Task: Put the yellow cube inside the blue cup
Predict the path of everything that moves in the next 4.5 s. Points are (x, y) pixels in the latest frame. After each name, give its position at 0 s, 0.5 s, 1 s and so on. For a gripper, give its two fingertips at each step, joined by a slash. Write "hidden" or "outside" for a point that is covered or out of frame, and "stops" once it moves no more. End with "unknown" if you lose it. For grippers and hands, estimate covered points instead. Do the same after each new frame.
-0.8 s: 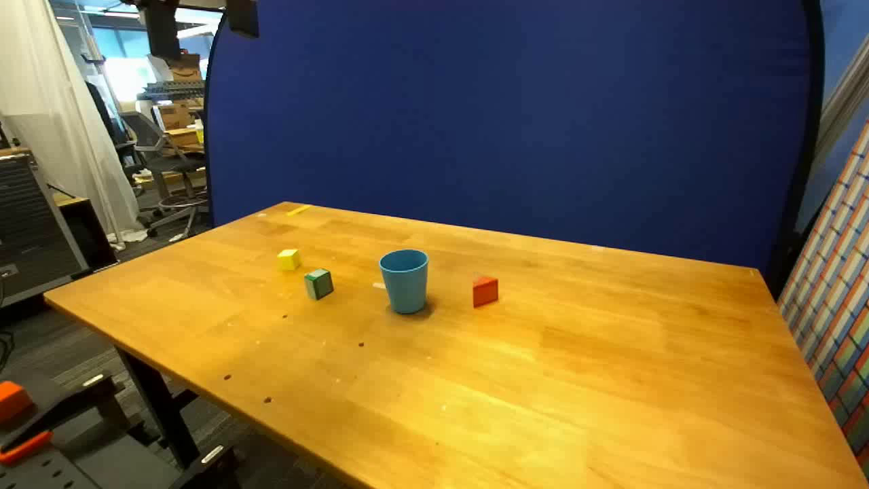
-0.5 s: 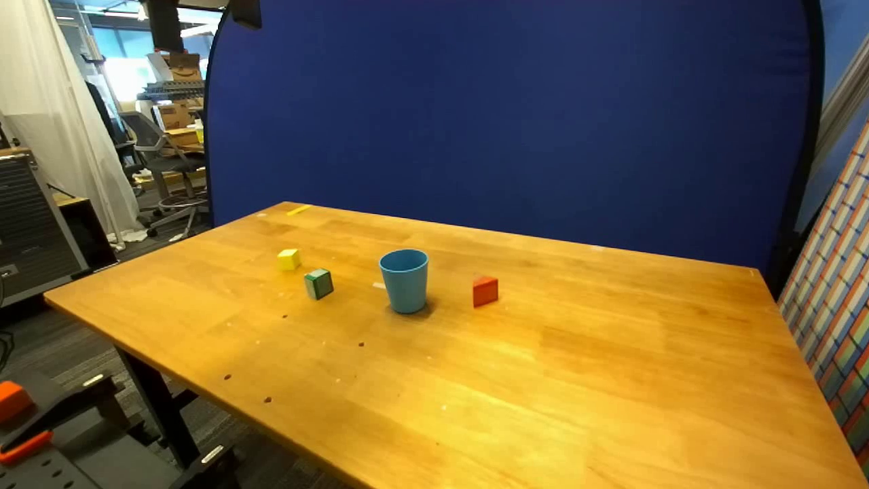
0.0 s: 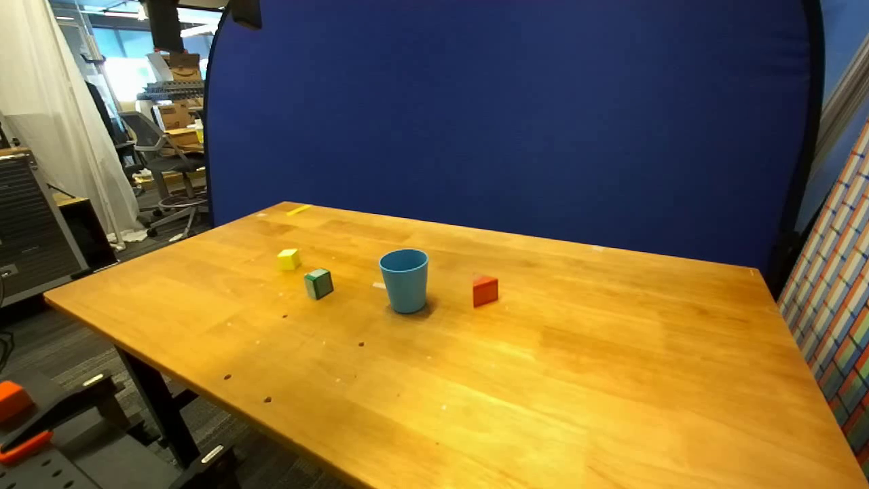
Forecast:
yellow cube: (289, 259) (289, 259) (289, 259) (289, 259) (289, 259) (289, 259) (281, 259) (294, 255) (337, 245) (379, 235)
robot gripper: (168, 50)/(248, 26) (201, 126)/(269, 112) (233, 201)/(290, 199) (248, 242)/(299, 245) (251, 259)/(300, 264) (255, 269)/(302, 271) (261, 270)/(292, 268) (284, 266)/(304, 263) (325, 257)/(347, 255) (366, 249)/(390, 246)

